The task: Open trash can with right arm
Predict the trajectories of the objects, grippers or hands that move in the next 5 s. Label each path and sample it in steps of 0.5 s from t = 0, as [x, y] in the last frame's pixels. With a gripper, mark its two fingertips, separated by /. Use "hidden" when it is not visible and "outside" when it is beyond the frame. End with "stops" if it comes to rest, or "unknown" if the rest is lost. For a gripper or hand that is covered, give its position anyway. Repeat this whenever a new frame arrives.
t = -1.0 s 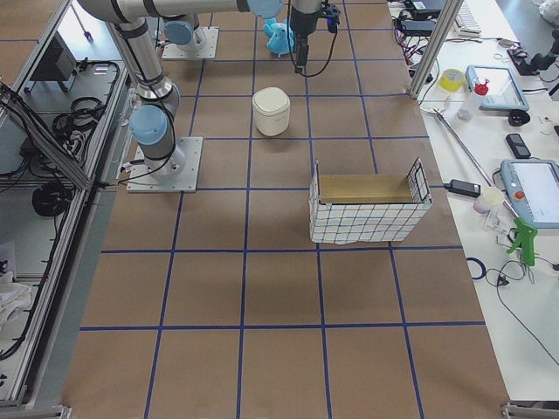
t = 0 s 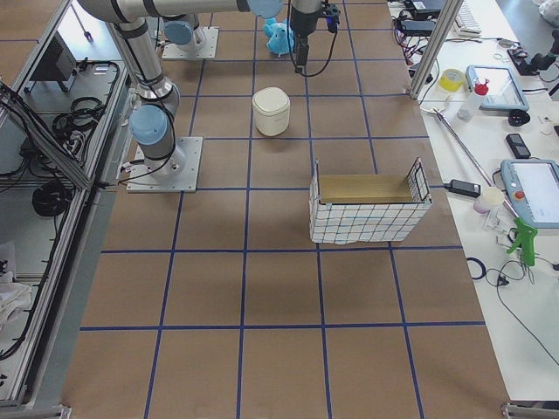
black robot gripper: [300, 73]/[300, 71] [300, 73]/[300, 71] [299, 73]/[299, 70] [296, 69]/[296, 66] [289, 59]/[289, 56] [280, 64]/[280, 61] [270, 70]/[271, 68] [269, 78]/[269, 75] [270, 85]/[271, 82] [269, 91]/[270, 88] [268, 96]/[268, 93]

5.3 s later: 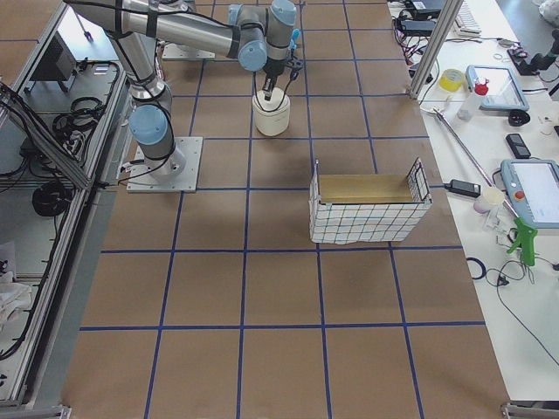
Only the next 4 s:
black robot gripper: [266, 100]/[267, 97] [267, 102]/[268, 99] [270, 94]/[271, 91] [272, 85]/[273, 82] [281, 77]/[281, 74] [289, 70]/[289, 67] [298, 70]/[298, 67] [306, 70]/[306, 67] [305, 71]/[305, 68]

